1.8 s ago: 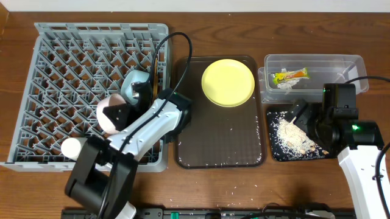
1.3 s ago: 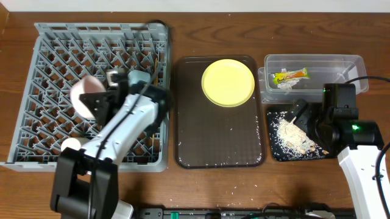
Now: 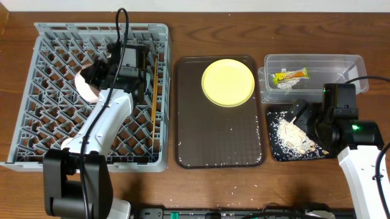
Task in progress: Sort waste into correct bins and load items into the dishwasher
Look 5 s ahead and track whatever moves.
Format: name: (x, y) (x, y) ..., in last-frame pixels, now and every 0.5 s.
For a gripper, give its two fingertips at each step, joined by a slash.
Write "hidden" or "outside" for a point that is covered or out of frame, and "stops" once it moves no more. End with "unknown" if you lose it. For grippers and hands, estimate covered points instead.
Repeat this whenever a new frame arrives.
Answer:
pink bowl: (90, 83) (91, 82) (91, 81) (95, 83) (96, 83) (96, 85) (93, 90) (86, 94) (85, 97) stops
robot's left gripper: (85, 65)/(86, 65) (88, 62)/(89, 63) (81, 61)/(82, 61) (91, 69)/(92, 70) (93, 70)/(94, 71) (94, 74)/(95, 74) (92, 80)/(93, 80) (82, 81)/(84, 81) (81, 86)/(96, 84) (49, 102)/(76, 87) (67, 109)/(74, 97)

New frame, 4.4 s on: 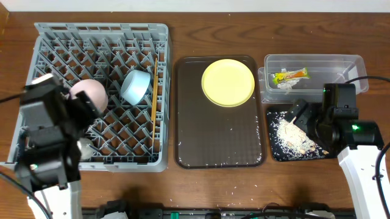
pink bowl: (88, 98) (87, 98) (85, 97) (82, 95) hidden (93, 85) stops
robot's left gripper: (53, 98)/(83, 85) (63, 109)/(71, 95) (74, 104)/(74, 103) (61, 94)/(62, 94) (67, 78)/(69, 77) (84, 73)/(85, 74) (89, 75)/(90, 75) (97, 72)/(97, 72) (96, 71)/(97, 72) (92, 72)/(92, 72) (90, 74)/(91, 74)

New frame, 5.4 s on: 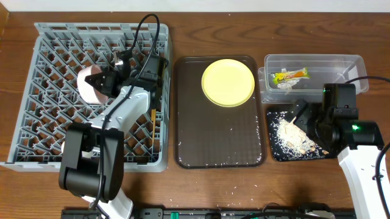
pink bowl: (93, 85) (102, 86) (108, 86) (104, 83) (90, 75) (98, 76) (103, 98) (100, 101) stops
yellow plate: (228, 83) (228, 83) (228, 83) (228, 83) (228, 83) (228, 83) (228, 83) (228, 83) (228, 83) (231, 96) (209, 92)
robot's left gripper: (88, 75)/(89, 75) (97, 76)/(99, 77) (102, 74)/(113, 80) (119, 74)/(141, 76) (108, 77)/(138, 75) (86, 87)/(94, 76) (77, 89)/(78, 88) (138, 74)/(146, 74) (204, 85)/(219, 83) (213, 90)/(214, 90) (190, 63)/(191, 63)

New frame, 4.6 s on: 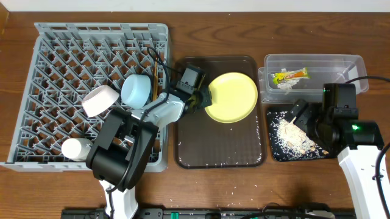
yellow plate: (231, 97) (203, 89) (163, 66) (129, 46) (132, 46) (123, 38) (121, 38) (122, 39) (130, 47) (137, 49) (135, 50)
robot's left gripper: (211, 91)/(212, 91) (181, 58)/(182, 58) (118, 38)/(119, 38) (126, 42)/(150, 44) (85, 47)/(103, 36) (110, 49)/(119, 40) (111, 58)/(119, 49) (103, 60)/(112, 50) (109, 52)/(110, 51) (98, 44)/(99, 44) (115, 31)/(117, 31)

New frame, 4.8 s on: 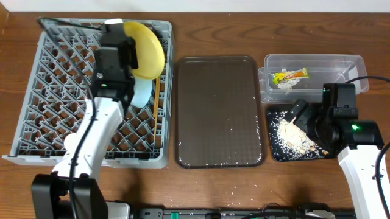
yellow plate: (141, 50) (122, 50) (115, 51) (116, 51) (133, 53) (147, 55) (145, 54) (146, 53) (147, 52) (143, 49) (148, 48)
robot's left gripper: (114, 32)/(116, 32) (130, 37)/(131, 37) (88, 59)/(103, 48) (98, 62)/(104, 55) (100, 50)/(100, 49) (118, 40)/(119, 40) (89, 57)/(103, 46) (121, 60)/(128, 48) (125, 54)/(126, 53) (100, 39)/(102, 38) (129, 35)/(131, 35)

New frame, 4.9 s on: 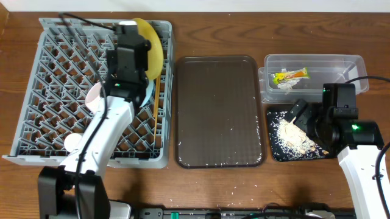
yellow plate: (147, 49) (152, 46) (155, 44) stops
robot's left gripper: (124, 34)/(126, 34) (120, 38)/(147, 40) (109, 85)/(144, 84) (105, 111)/(142, 114) (97, 120)/(133, 122) (111, 121)/(144, 124) (115, 119)/(148, 123) stops
robot's right gripper: (289, 112)/(314, 132) (290, 112)/(314, 132) (290, 112)/(314, 132) (290, 112)/(314, 132) (290, 112)/(314, 132) (290, 112)/(314, 132) (289, 112)/(314, 132) (290, 112)/(314, 132) (302, 102)/(332, 113) (295, 122)/(326, 126) (294, 123)/(326, 126)

